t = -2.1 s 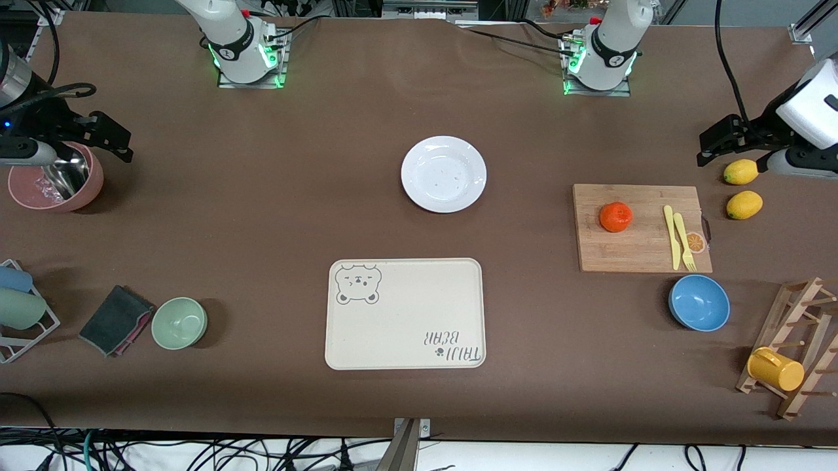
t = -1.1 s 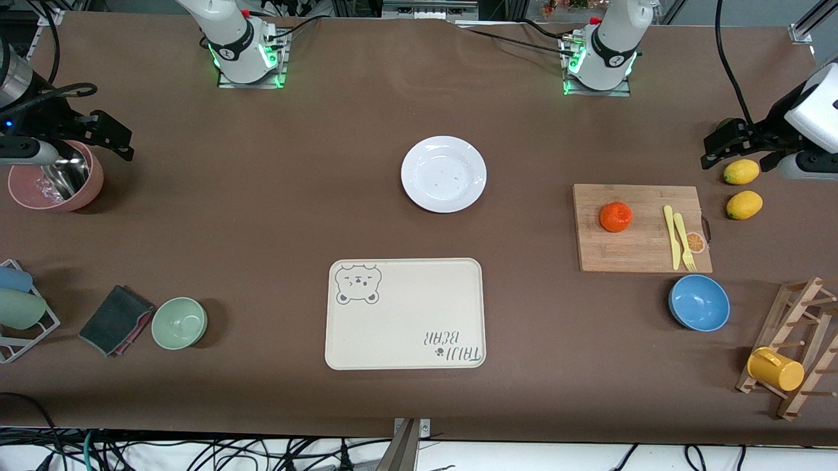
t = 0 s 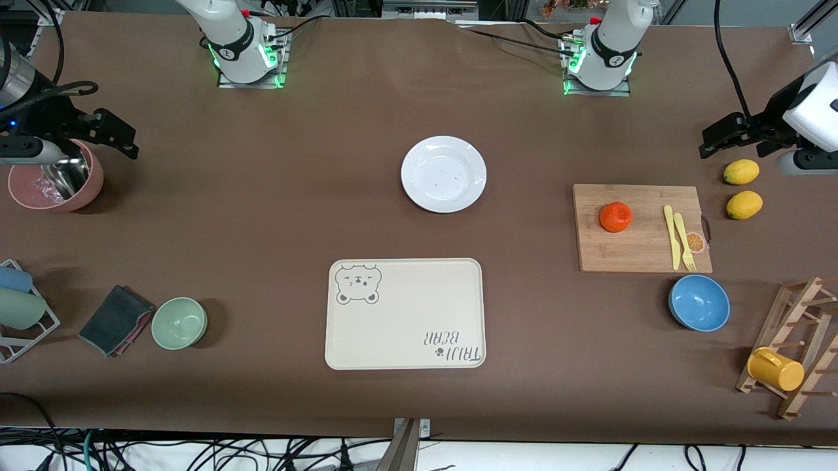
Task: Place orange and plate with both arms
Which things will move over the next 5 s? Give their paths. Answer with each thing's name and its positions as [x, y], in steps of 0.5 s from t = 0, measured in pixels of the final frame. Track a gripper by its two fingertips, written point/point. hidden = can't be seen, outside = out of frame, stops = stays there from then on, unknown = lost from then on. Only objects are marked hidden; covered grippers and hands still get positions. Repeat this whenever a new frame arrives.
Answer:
robot's left gripper: [703, 152]/[756, 152] [704, 151]/[756, 150] [704, 151]/[756, 150] [704, 151]/[757, 150] [704, 151]/[757, 150] [705, 151]/[757, 150] [705, 151]/[757, 150] [703, 154]/[755, 152] [682, 186]/[730, 184] [655, 201]/[695, 197] [636, 223]/[672, 220]
robot's right gripper: [80, 153]/[133, 154] [80, 153]/[133, 154] [82, 151]/[134, 152] [86, 152]/[138, 152] [106, 153]/[158, 151] [104, 152]/[157, 150] [119, 151]/[172, 147] [126, 150]/[179, 145] [128, 135]/[182, 129] [127, 134]/[182, 128] [115, 135]/[171, 129]

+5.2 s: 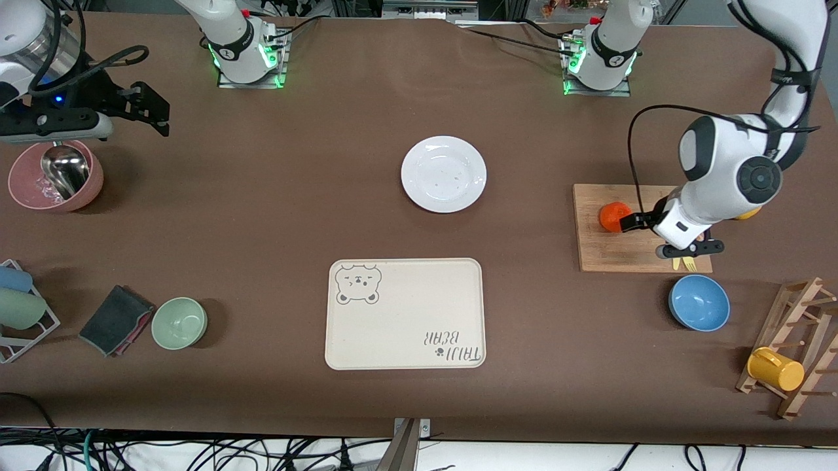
orange fruit: [615, 217] [615, 217] [615, 217] [610, 220] [563, 215] [490, 193] hidden hidden [445, 178] stops
robot's left gripper: [624, 228]/[659, 224] [609, 225]/[642, 222] [603, 222]/[633, 218] [602, 225]/[625, 223] [550, 219]/[574, 220] [477, 194]/[501, 194] [430, 176]/[454, 175] [433, 181]/[455, 179] [439, 196]/[472, 191] [524, 206]/[558, 193] [611, 183]/[649, 170]
robot's right gripper: [108, 135]/[164, 131] [105, 132]/[161, 129] [97, 131]/[152, 129] [80, 131]/[135, 131] [78, 128]/[133, 129] [77, 128]/[132, 129] [72, 129]/[127, 130] [84, 136]/[138, 136] [93, 139]/[146, 138] [160, 150]/[208, 143] [265, 166]/[298, 159]

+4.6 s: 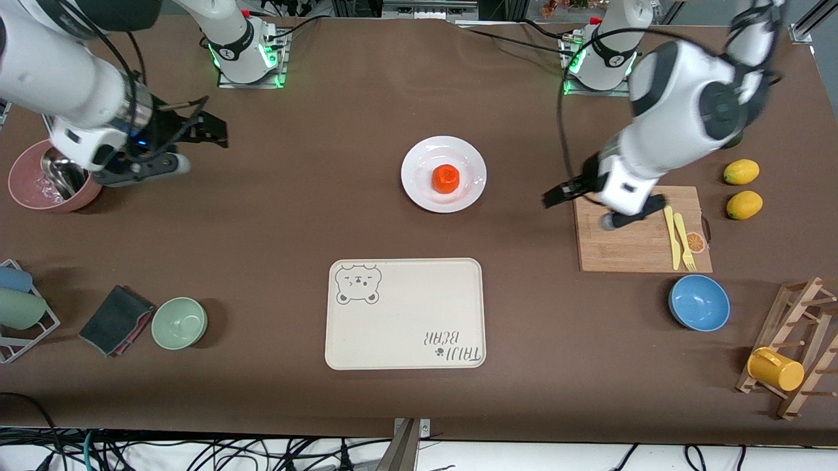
orange fruit: [445, 178] [445, 178] [445, 178] [445, 178] [445, 178] [445, 178] [448, 180] [440, 225] [431, 271] [422, 318] [417, 321]
white plate: [444, 174] [444, 174] [444, 174] [444, 174] [444, 174] [444, 174] [446, 175] [438, 219] [429, 265] [421, 312] [416, 315]
robot's left gripper: [545, 203]/[579, 190] [618, 179]/[657, 167] [669, 153]/[718, 142] [687, 145]/[737, 133] [690, 147]/[741, 136] [700, 146]/[752, 138] [701, 147]/[753, 139] [721, 146]/[774, 138] [714, 153]/[767, 145] [716, 153]/[768, 144] [728, 154]/[780, 143]
robot's right gripper: [178, 151]/[223, 143] [284, 166]/[315, 160] [362, 159]/[389, 151] [381, 175]/[401, 163] [395, 182]/[408, 171] [406, 185]/[417, 177] [416, 181]/[416, 181] [421, 200]/[421, 200] [402, 269]/[403, 269] [387, 305]/[388, 305] [381, 306]/[384, 306]

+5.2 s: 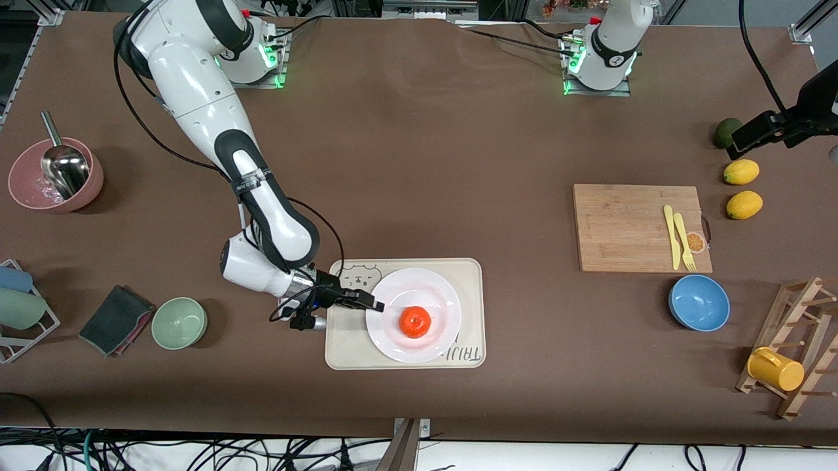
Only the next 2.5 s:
robot's right gripper: [374, 309]/[382, 308] [347, 308]/[376, 300] [270, 282]/[307, 267] [131, 210]/[182, 200] [79, 152]/[130, 149] [67, 159]/[119, 159]

